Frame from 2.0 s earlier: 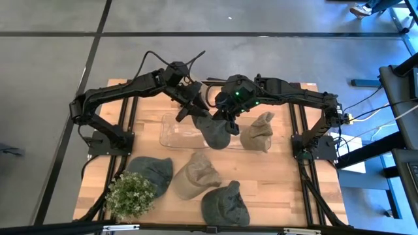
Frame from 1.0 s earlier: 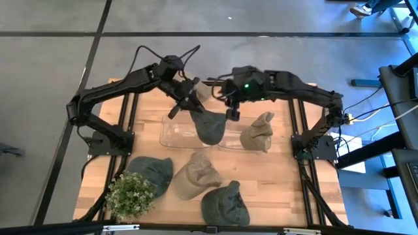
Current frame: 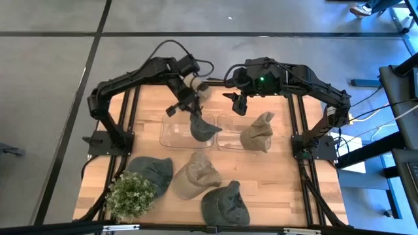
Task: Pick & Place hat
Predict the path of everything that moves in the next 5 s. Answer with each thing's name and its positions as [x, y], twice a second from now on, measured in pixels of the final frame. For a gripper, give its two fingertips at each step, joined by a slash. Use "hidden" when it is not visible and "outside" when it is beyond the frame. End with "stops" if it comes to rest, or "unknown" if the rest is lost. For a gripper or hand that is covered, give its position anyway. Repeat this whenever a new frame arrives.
robot's left gripper: [201, 116]/[199, 117] [206, 121]/[203, 123] [209, 119]/[205, 122] [209, 109]/[206, 113] [189, 110]/[185, 115] [190, 106]/[188, 112] [190, 118]/[188, 124] [189, 127]/[186, 133] [187, 135]/[184, 141] stops
robot's right gripper: [223, 94]/[227, 82] [223, 94]/[227, 82] [223, 95]/[227, 82] [230, 100]/[233, 88] [238, 117]/[240, 105] [250, 133]/[251, 122] [254, 165]/[255, 154] [252, 216]/[257, 207] [246, 212]/[255, 206] [241, 207]/[250, 203] [245, 208]/[251, 205]

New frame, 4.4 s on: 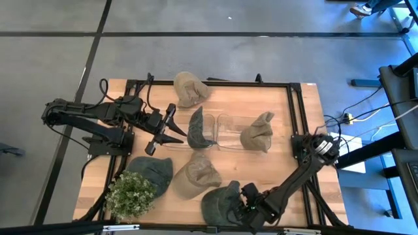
dark green cap: [225, 206] [229, 203] [233, 200] [238, 196] [234, 187] [231, 178] [227, 168] [223, 171] [217, 175] [215, 172] [214, 173]
robot's left gripper: [187, 135]/[184, 141] [187, 135]/[184, 141] [187, 135]/[184, 141] [187, 136]/[184, 141] [187, 135]/[184, 141] [205, 145]/[201, 152] [214, 148]/[208, 158] [218, 153]/[213, 163] [220, 159]/[214, 169] [217, 165]/[211, 174] [217, 167]/[213, 174]
robot's right gripper: [241, 207]/[250, 202] [242, 209]/[250, 205] [249, 204]/[250, 204] [262, 195]/[262, 195] [257, 191]/[257, 191] [243, 180]/[243, 180] [235, 174]/[235, 174] [228, 177]/[228, 177] [224, 177]/[224, 177] [222, 173]/[222, 173] [222, 172]/[222, 172]

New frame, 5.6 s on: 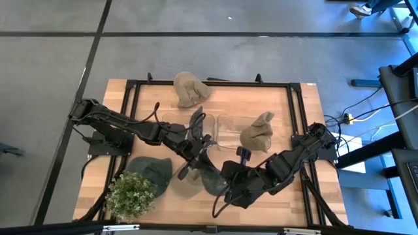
dark green cap: [213, 177] [213, 176] [203, 163] [192, 150] [182, 137] [184, 136] [184, 136] [185, 133] [191, 130] stops
robot's left gripper: [215, 170]/[215, 171] [212, 171]/[211, 172] [201, 153]/[200, 155] [194, 127]/[193, 128] [182, 133]/[181, 134] [186, 132]/[185, 132] [188, 127]/[187, 128] [188, 118]/[187, 119] [190, 125]/[189, 126] [192, 128]/[191, 129] [196, 127]/[194, 128]
robot's right gripper: [221, 173]/[221, 173] [226, 183]/[228, 174] [242, 175]/[242, 161] [250, 149]/[251, 135] [241, 126]/[245, 113] [236, 117]/[241, 105] stops

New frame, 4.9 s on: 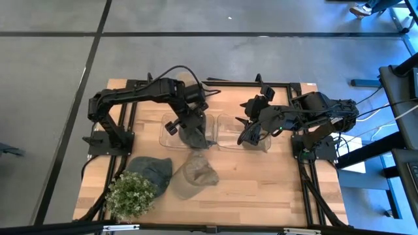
robot's left gripper: [196, 127]/[194, 129] [198, 126]/[195, 129] [199, 108]/[195, 114] [193, 98]/[190, 105] [190, 109]/[189, 115] [192, 107]/[192, 114] [198, 83]/[199, 88] [205, 77]/[206, 81] [202, 82]/[203, 86] [200, 84]/[202, 90] [196, 85]/[198, 92]
robot's right gripper: [236, 118]/[241, 106] [237, 118]/[241, 106] [243, 120]/[247, 108] [237, 136]/[239, 125] [247, 124]/[249, 113] [247, 125]/[247, 114] [247, 113]/[248, 102] [250, 94]/[253, 84] [256, 81]/[260, 73] [252, 80]/[257, 72] [251, 79]/[255, 71]

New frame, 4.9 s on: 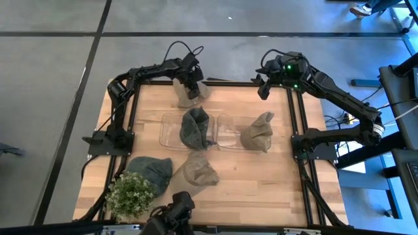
tan cap: [190, 91] [187, 93] [198, 83] [209, 73] [219, 73] [228, 78] [236, 84] [237, 83] [237, 82] [240, 86] [250, 103]
robot's left gripper: [198, 87]/[200, 93] [195, 91]/[196, 97] [196, 90]/[196, 90] [203, 69]/[203, 69] [223, 63]/[223, 63] [234, 72]/[234, 72] [233, 70]/[233, 70] [233, 68]/[233, 68] [234, 68]/[234, 68] [232, 67]/[233, 71] [214, 64]/[216, 70]
robot's right gripper: [251, 79]/[255, 71] [250, 78]/[255, 70] [250, 77]/[255, 69] [248, 82]/[251, 74] [245, 81]/[250, 77] [243, 84]/[247, 80] [243, 84]/[247, 81] [239, 86]/[242, 82] [241, 85]/[241, 84] [243, 85]/[243, 84] [249, 89]/[250, 88]

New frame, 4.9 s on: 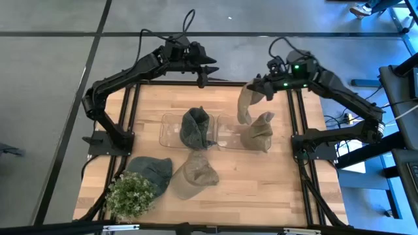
tan cap: [250, 101] [250, 112] [250, 123] [251, 134] stops
robot's left gripper: [217, 62]/[219, 68] [210, 75]/[212, 80] [213, 89]/[215, 94] [213, 89]/[215, 94] [212, 89]/[214, 95] [212, 89]/[214, 95] [213, 93]/[215, 98] [204, 132]/[203, 139] [192, 145]/[194, 151] [190, 161]/[194, 166] [187, 160]/[191, 165]
robot's right gripper: [246, 87]/[246, 86] [253, 109]/[254, 109] [253, 126]/[254, 125] [255, 130]/[256, 128] [254, 124]/[255, 122] [254, 126]/[256, 123] [252, 126]/[257, 119] [259, 112]/[266, 104] [258, 114]/[265, 106] [257, 115]/[263, 109] [256, 117]/[263, 111]

